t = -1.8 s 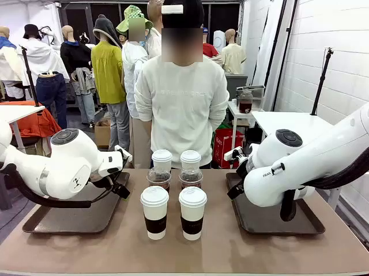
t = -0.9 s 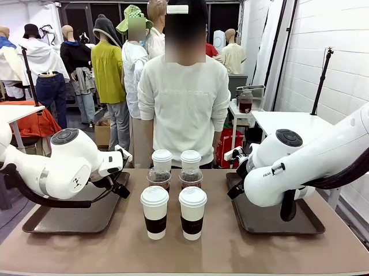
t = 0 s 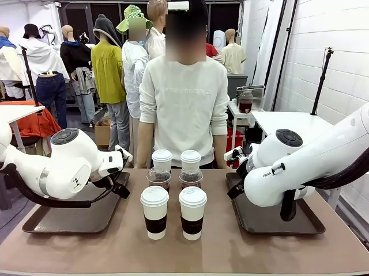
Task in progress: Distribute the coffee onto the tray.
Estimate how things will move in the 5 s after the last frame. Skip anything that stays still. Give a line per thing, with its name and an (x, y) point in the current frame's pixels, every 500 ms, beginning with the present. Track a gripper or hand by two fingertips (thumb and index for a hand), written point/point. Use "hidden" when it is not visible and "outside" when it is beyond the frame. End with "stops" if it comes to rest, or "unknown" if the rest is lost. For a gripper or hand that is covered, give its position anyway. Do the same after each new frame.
white paper coffee cup: (163, 170) (163, 170) (163, 170) (163, 170) (163, 170) (163, 170) (163, 170) (163, 170) (162, 168) (159, 162) (156, 155)
hand on the left: (145, 171)/(134, 171) (145, 170)/(132, 170) (144, 170)/(130, 169) (144, 170)/(129, 168) (145, 170)/(132, 169) outside outside (126, 146)/(115, 154) (172, 147)/(145, 162) (167, 146)/(146, 158) (161, 144)/(147, 153)
hand on the right: (220, 171)/(229, 171) (222, 170)/(233, 171) (223, 170)/(236, 170) (222, 170)/(234, 171) (220, 171)/(228, 172) outside outside outside outside outside outside
robot's left gripper: (130, 200)/(114, 189) (127, 183)/(111, 172) (125, 166)/(108, 155) (122, 159)/(108, 149) (119, 145)/(107, 135) (114, 143)/(102, 134) stops
robot's right gripper: (247, 186)/(231, 197) (247, 171)/(231, 182) (254, 159)/(238, 170) (257, 152)/(244, 163) (261, 150)/(253, 161) (259, 151)/(252, 162) (260, 151)/(253, 161) (260, 151)/(253, 161) (260, 151)/(253, 161) (261, 151)/(254, 161) (257, 144)/(251, 154)

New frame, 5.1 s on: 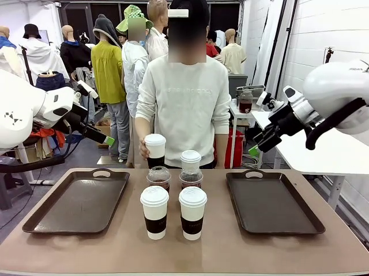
white paper coffee cup: (156, 154) (134, 149) (112, 144) (89, 149) (79, 160) (79, 165) stops
hand on the left: (160, 144)/(148, 152) (139, 138)/(125, 146) (117, 132)/(102, 139) (97, 138)/(81, 140) (89, 152)/(73, 147) (91, 157)/(77, 148) (114, 156)/(108, 157) (147, 167)/(142, 169) (152, 171)/(146, 171) outside outside
robot's right gripper: (256, 142)/(251, 153) (250, 144)/(251, 158) (250, 151)/(252, 164) (251, 152)/(254, 165) (244, 160)/(246, 172) (237, 171)/(241, 185) (233, 173)/(237, 186) (231, 175)/(235, 188) (228, 176)/(231, 189) (218, 179)/(220, 192) (211, 181)/(212, 194)

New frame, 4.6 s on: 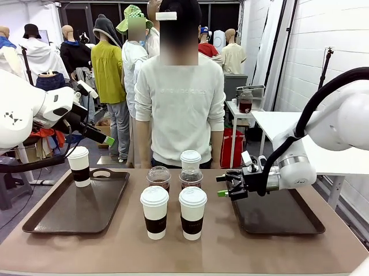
white paper coffee cup: (190, 170) (190, 170) (190, 170) (190, 170) (190, 168) (183, 143) (171, 141) (141, 148) (112, 156) (89, 163) (78, 171)
clear iced coffee cup: (191, 189) (191, 189) (191, 189) (191, 189) (191, 189) (191, 189) (191, 189) (190, 186) (190, 184) (197, 178) (215, 167)
hand on the left: outside outside outside (151, 168)/(145, 171) (153, 164)/(149, 169) (162, 135)/(161, 143) (176, 116)/(160, 128) (146, 126)/(127, 135) (116, 137)/(95, 141) (94, 144)/(72, 145) (83, 144)/(64, 146)
hand on the right: outside outside outside (186, 161)/(202, 170) (184, 162)/(199, 170) (178, 141)/(185, 149) (169, 138)/(171, 146) (179, 145)/(181, 151) (190, 152)/(192, 156) (200, 157)/(202, 161) (210, 160)/(212, 164)
robot's right gripper: (217, 180)/(218, 193) (210, 180)/(210, 193) (202, 182)/(203, 195) (198, 184)/(199, 196) (196, 185)/(198, 197) (194, 185)/(196, 198) (191, 184)/(192, 196) (189, 186)/(190, 195) (188, 187)/(189, 194) (192, 174)/(194, 182) (214, 159)/(216, 166)

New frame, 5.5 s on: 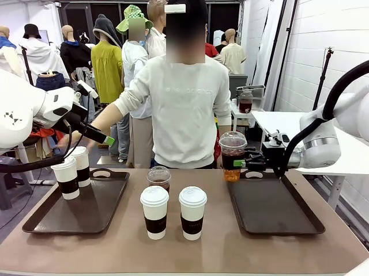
white paper coffee cup: (193, 213) (193, 213) (193, 213) (193, 213) (193, 213) (193, 213) (193, 211) (196, 203) (199, 195) (199, 157) (170, 139)
clear iced coffee cup: (232, 156) (239, 157) (246, 159) (253, 160) (253, 161) (253, 161) (254, 162) (253, 166) (252, 170) stops
hand on the left: (72, 145)/(56, 147) (108, 142)/(96, 144) (144, 139)/(136, 142) (180, 136)/(176, 140) (170, 147)/(165, 151) (159, 158)/(154, 162) (150, 167)/(145, 171) (150, 166)/(145, 170) (150, 165)/(145, 169) (155, 145)/(150, 154) (167, 133)/(165, 141)
hand on the right: (220, 162)/(223, 167) (222, 164)/(226, 169) (224, 167)/(229, 171) (226, 169)/(232, 172) (218, 163)/(222, 168) (209, 158)/(213, 163) (201, 156)/(206, 162) (196, 169)/(208, 176) (191, 182)/(210, 190) (193, 155)/(207, 160) (169, 135)/(167, 144)
robot's right gripper: (230, 156)/(234, 163) (230, 157)/(233, 164) (236, 157)/(239, 165) (250, 161)/(253, 169) (252, 160)/(254, 168) (253, 161)/(254, 167) (253, 162)/(254, 168) (252, 169)/(253, 175) (251, 171)/(252, 178) stops

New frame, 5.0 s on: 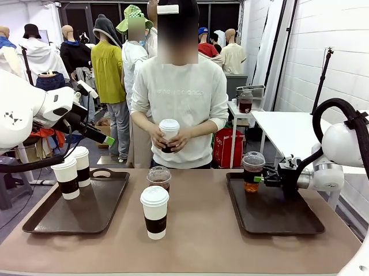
white paper coffee cup: (170, 139) (126, 150) (110, 166) stops
hand on the left: (167, 133)/(165, 141) (129, 145)/(115, 152) (121, 162)/(98, 162) (143, 152)/(128, 154) (165, 142)/(158, 146) (182, 134)/(181, 139) (176, 132)/(176, 138) (166, 163)/(159, 168) (150, 167)/(145, 171) stops
hand on the right: (169, 135)/(167, 144) (168, 135)/(166, 142) (207, 159)/(209, 162) (212, 163)/(215, 166) (218, 167)/(222, 170) (222, 170)/(227, 172) (221, 170)/(226, 172) (218, 170)/(223, 173) (212, 168)/(216, 172) (197, 140)/(198, 147) (177, 135)/(178, 140)
robot's right gripper: (253, 170)/(255, 179) (261, 176)/(263, 184) (267, 177)/(268, 185) (266, 177)/(268, 186) (267, 177)/(268, 185) (270, 179)/(273, 188) (262, 189)/(267, 200) (253, 192)/(258, 204) (253, 192)/(257, 205) (249, 191)/(253, 204) (223, 192)/(226, 204)

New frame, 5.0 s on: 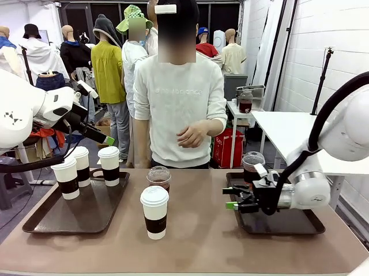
white paper coffee cup: (155, 212) (155, 212) (155, 212) (157, 204) (155, 161) (146, 129) (108, 137) (67, 168) (55, 186) (55, 189) (53, 190)
hand on the left: (149, 167)/(144, 171) (152, 164)/(147, 169) (153, 164)/(148, 168) (153, 163)/(148, 168) (155, 132)/(146, 139) (151, 108)/(136, 117) (119, 116)/(96, 118) (82, 147)/(47, 151) (69, 168)/(36, 175) (68, 172)/(35, 179) (64, 154)/(40, 154)
hand on the right: (177, 135)/(178, 140) (160, 175)/(164, 190) (157, 186)/(156, 208) (159, 179)/(161, 197) (158, 142)/(157, 153) (160, 115)/(158, 121) (177, 131)/(180, 137) (204, 154)/(208, 159) (214, 161)/(219, 166) (221, 162)/(225, 167) (224, 162)/(229, 167)
robot's right gripper: (223, 192)/(226, 204) (200, 188)/(201, 200) (203, 187)/(203, 199) (218, 190)/(219, 202) (218, 190)/(220, 202) (218, 190)/(220, 202) (212, 191)/(213, 203) (192, 194)/(193, 207) (185, 189)/(184, 201) (183, 185)/(181, 196) (183, 185)/(181, 196)

